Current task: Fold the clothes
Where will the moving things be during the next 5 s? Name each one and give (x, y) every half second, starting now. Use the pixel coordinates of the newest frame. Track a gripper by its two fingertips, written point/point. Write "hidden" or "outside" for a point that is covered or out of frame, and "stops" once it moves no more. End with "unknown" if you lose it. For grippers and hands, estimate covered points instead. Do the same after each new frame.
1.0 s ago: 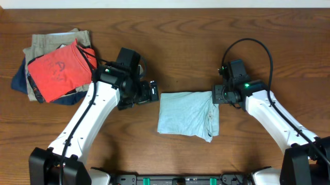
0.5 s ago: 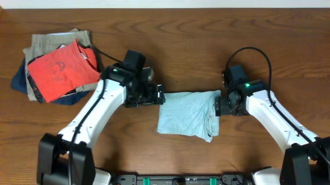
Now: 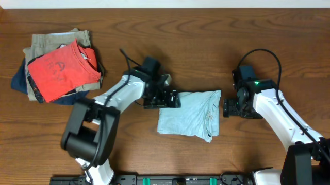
light blue folded garment: (189, 114) (185, 114) (104, 41) (57, 63) (57, 63) (54, 63) stops
robot's left gripper: (163, 106)/(182, 106) (171, 110)/(172, 110) (94, 41)/(95, 41) (27, 91)/(45, 72) (43, 82)/(60, 62) (82, 64)/(105, 52) (125, 90)/(152, 92) (116, 102)/(144, 104) (91, 116)/(122, 117) stops
robot's right gripper: (228, 113)/(250, 114) (228, 114)/(250, 115) (228, 114)/(251, 115) (228, 114)/(251, 116) (224, 110)/(249, 112) (216, 104)/(240, 106) (218, 94)/(242, 97) (233, 89)/(260, 91) (240, 109)/(269, 110) (239, 120)/(267, 121) (242, 117)/(270, 118)

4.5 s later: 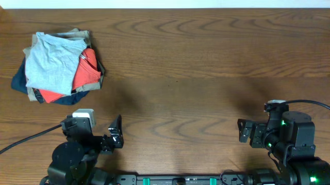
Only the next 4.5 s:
robot's left gripper: (90, 116)/(121, 118) (90, 116)/(121, 118) (90, 116)/(121, 118) (90, 116)/(121, 118) (90, 116)/(121, 118) (90, 116)/(121, 118) (77, 124)/(107, 118) (86, 115)/(112, 110) (85, 107)/(110, 102) (85, 107)/(110, 102)
robot's right gripper: (239, 120)/(267, 121) (242, 117)/(270, 118) (239, 106)/(267, 102) (233, 106)/(261, 101) stops

